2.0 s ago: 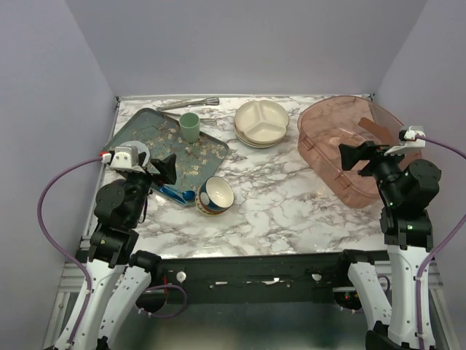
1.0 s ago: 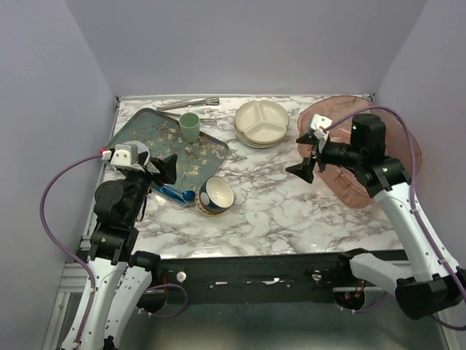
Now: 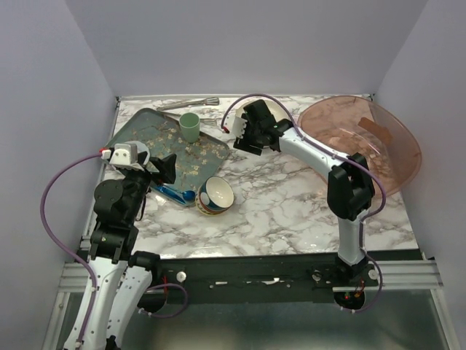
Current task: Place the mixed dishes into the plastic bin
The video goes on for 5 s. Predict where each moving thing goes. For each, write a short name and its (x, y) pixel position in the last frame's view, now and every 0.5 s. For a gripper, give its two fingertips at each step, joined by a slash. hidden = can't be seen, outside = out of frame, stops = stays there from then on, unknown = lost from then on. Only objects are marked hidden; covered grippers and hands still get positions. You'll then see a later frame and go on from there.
cream divided plate: (261, 121) (261, 121) (261, 121) (262, 122) (265, 125) (259, 137) (245, 162) (244, 165) (248, 162) stops
robot's left gripper: (148, 151)/(174, 153) (148, 151)/(174, 153) (148, 151)/(174, 153) (148, 151)/(174, 153) (150, 151)/(176, 153) (171, 152)/(192, 154) (196, 160)/(209, 151) (201, 170)/(217, 158) (210, 170)/(226, 162) (216, 167)/(226, 163) (221, 163)/(221, 163)
robot's right gripper: (250, 148)/(255, 129) (250, 143)/(253, 131) (253, 143)/(254, 138) (254, 140)/(254, 140) (261, 143)/(261, 143) (265, 159)/(265, 159) (256, 189)/(256, 189) (257, 189)/(257, 189) stops

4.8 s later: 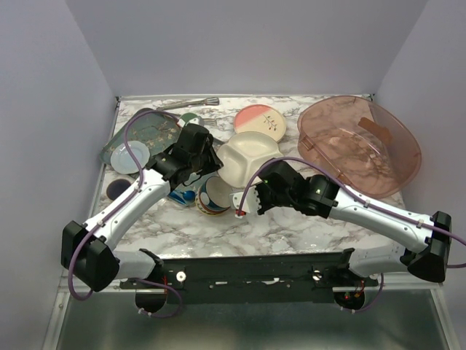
cream divided plate: (249, 160) (246, 160) (244, 163) (244, 165) (249, 164) (257, 168) (257, 166) (253, 158) (257, 152) (274, 147) (292, 142)
robot's left gripper: (220, 165)/(222, 164) (216, 165)/(216, 165) (211, 173)/(211, 173) (216, 164)/(216, 164) (220, 162)/(220, 162) (230, 166)/(230, 166) (228, 162)/(228, 162) (222, 156)/(222, 156) (227, 152)/(227, 152) (233, 147)/(246, 146) (215, 134)/(237, 140)
robot's right gripper: (259, 187)/(259, 187) (257, 189)/(255, 181) (264, 183)/(267, 154) (274, 161)/(290, 147) (269, 163)/(280, 155) (270, 160)/(281, 153) (275, 154)/(287, 150) (279, 150)/(292, 149) (280, 154)/(285, 154) (295, 155)/(295, 155) (316, 151)/(316, 151)

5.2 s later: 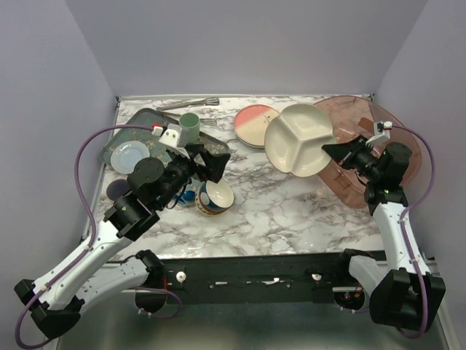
cream divided plate: (300, 140) (320, 136) (334, 132) (344, 125) (343, 132) (340, 134) (336, 137) (334, 139) (334, 140) stops
robot's left gripper: (204, 145)/(229, 154) (187, 164)/(212, 174) (180, 163)/(206, 172) (176, 162)/(202, 170) (174, 161)/(200, 169) stops
robot's right gripper: (326, 146)/(326, 146) (349, 142)/(349, 142) (357, 143)/(357, 143) (366, 138)/(366, 138) (364, 144)/(364, 144) (361, 144)/(362, 145) (353, 143)/(355, 146) (348, 134)/(356, 141) (347, 134)/(358, 143) (346, 135)/(359, 143) (348, 137)/(362, 145)

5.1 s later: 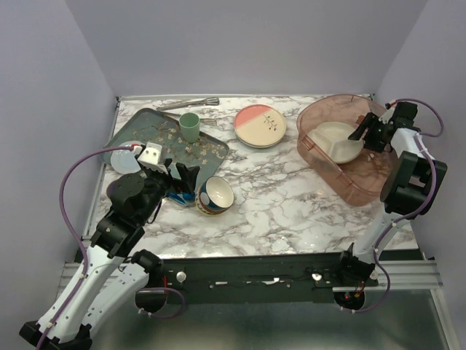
robot's left gripper: (173, 159)/(199, 166) (174, 159)/(199, 166) (183, 159)/(207, 166) (212, 154)/(233, 153) (225, 137)/(248, 132) (233, 125)/(255, 122) (228, 127)/(243, 125) (229, 130)/(238, 128) (233, 130)/(238, 129) (233, 130)/(235, 129) (231, 127)/(231, 127)
robot's right gripper: (348, 137)/(362, 146) (350, 133)/(365, 141) (350, 118)/(366, 119) (330, 143)/(340, 137) (327, 150)/(337, 141) stops

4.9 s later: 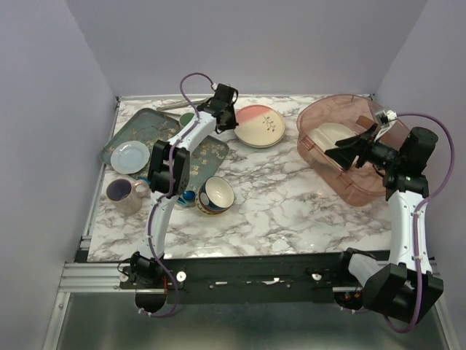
pink and cream plate: (259, 125) (257, 125) (257, 125) (257, 125) (256, 125) (256, 125) (257, 125) (257, 124) (255, 123) (257, 123) (262, 109)
robot's left gripper: (232, 127)/(232, 127) (228, 129)/(229, 129) (224, 130)/(231, 129) (222, 133)/(231, 129) (223, 132)/(233, 127) (228, 126)/(236, 120) (229, 130)/(236, 126) (233, 127)/(234, 126) (230, 121)/(231, 120) (233, 120)/(234, 118) (236, 107)/(237, 105)

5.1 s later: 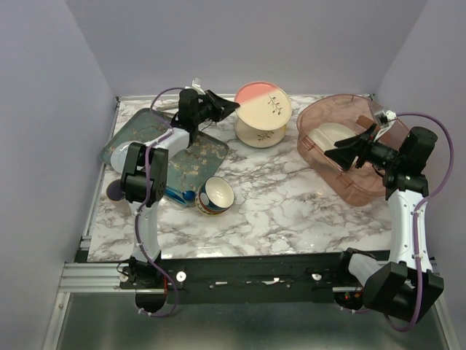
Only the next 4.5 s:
pink and cream plate: (263, 106) (264, 103) (291, 125) (301, 131) (309, 133) (319, 132) (327, 131) (334, 129) (346, 122) (351, 123)
robot's left gripper: (236, 104)/(237, 103) (236, 102)/(236, 101) (260, 120)/(261, 119) (273, 125)/(274, 124) (275, 126)/(276, 125) (263, 120)/(272, 112) (208, 119)/(222, 111) (182, 134)/(202, 132) (178, 135)/(199, 134) (177, 135)/(198, 134)
robot's right gripper: (326, 151)/(335, 143) (315, 153)/(323, 146) (313, 147)/(321, 148) (318, 143)/(324, 147) (325, 145)/(325, 145) (338, 147)/(338, 147) (345, 146)/(345, 147) (348, 145)/(348, 146) (358, 137)/(358, 138) (365, 135)/(365, 136)

